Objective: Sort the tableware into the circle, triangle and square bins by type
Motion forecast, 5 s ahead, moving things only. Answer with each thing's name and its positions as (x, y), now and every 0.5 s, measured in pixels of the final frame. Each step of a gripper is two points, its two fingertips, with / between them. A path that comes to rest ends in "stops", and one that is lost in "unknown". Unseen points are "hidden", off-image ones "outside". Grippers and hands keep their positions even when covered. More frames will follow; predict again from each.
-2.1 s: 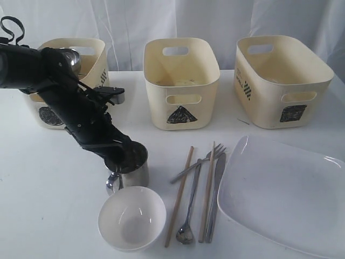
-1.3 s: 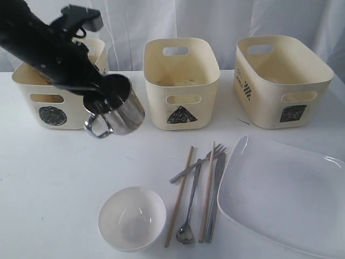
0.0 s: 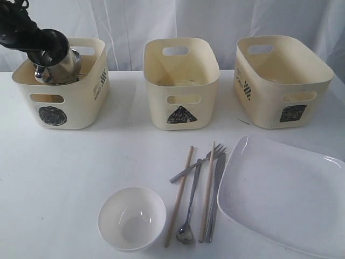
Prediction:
steel mug: (54, 58) (59, 62) (62, 65) (64, 69) (63, 83) (63, 92) stops
robot's left gripper: outside/(51, 1) (54, 6)/(58, 7) (58, 14)/(62, 15) (58, 14)/(63, 15) outside/(68, 3) outside outside (35, 68)/(54, 69) (80, 116)/(99, 121) (81, 131)/(103, 136) (93, 144)/(112, 150)

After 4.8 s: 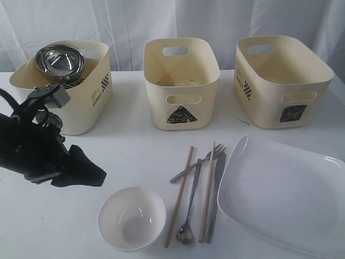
robot's left gripper: (91, 145)/(112, 150) (98, 145)/(113, 150) (96, 153)/(110, 160) (82, 180)/(96, 190) (91, 165)/(108, 171) (90, 160)/(112, 168) (100, 157)/(121, 164) (105, 158)/(125, 164) (111, 168)/(131, 175) (118, 172)/(138, 180) (119, 178)/(136, 186)

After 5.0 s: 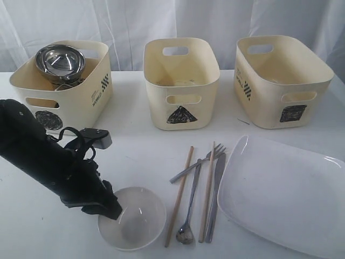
white bowl: (132, 219) (120, 188) (79, 96) (59, 55) (63, 66) (64, 71) (65, 77) (65, 84) stops
robot's left gripper: (119, 178)/(136, 186) (123, 160)/(126, 161) (54, 35)/(58, 36) (39, 8)/(43, 9) (48, 21)/(51, 22) (51, 29)/(55, 30) (48, 31)/(59, 33) (36, 10)/(55, 13) outside outside outside

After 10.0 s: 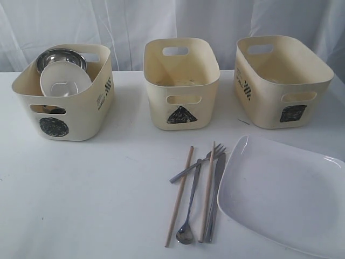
white bowl: (65, 84) (65, 84) (66, 84) (68, 85) (73, 91) (78, 96) stops
robot's right gripper: outside outside outside (331, 124)/outside (280, 147)/(309, 144) (237, 162)/(263, 153) (207, 160)/(228, 144) (188, 172)/(195, 146) (185, 175)/(191, 150) (190, 180)/(193, 155) (189, 183)/(191, 159)

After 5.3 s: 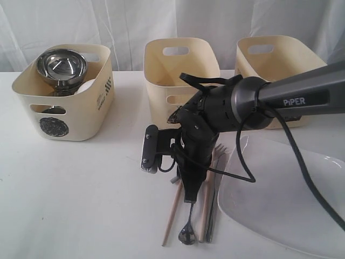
steel fork: (199, 163) (199, 163) (199, 163) (199, 163) (199, 163) (199, 163) (199, 163) (199, 163) (198, 164) (187, 164) (172, 159)
wooden chopstick: (208, 192) (208, 192) (208, 192) (208, 192) (208, 192) (208, 192) (208, 192) (208, 192) (208, 192) (203, 192) (192, 192)
white square plate: (288, 196) (288, 196) (288, 196) (288, 196) (288, 196) (288, 196) (288, 196) (288, 196) (289, 197) (293, 199) (294, 201)
robot's right gripper: (189, 179)/(190, 163) (185, 167)/(185, 166) (183, 156)/(185, 151) (182, 159)/(188, 144) (195, 162)/(201, 148) (194, 168)/(197, 154) (191, 165)/(194, 151) (190, 163)/(192, 149) (193, 173)/(194, 159) (185, 168)/(186, 165) (156, 154)/(158, 152)

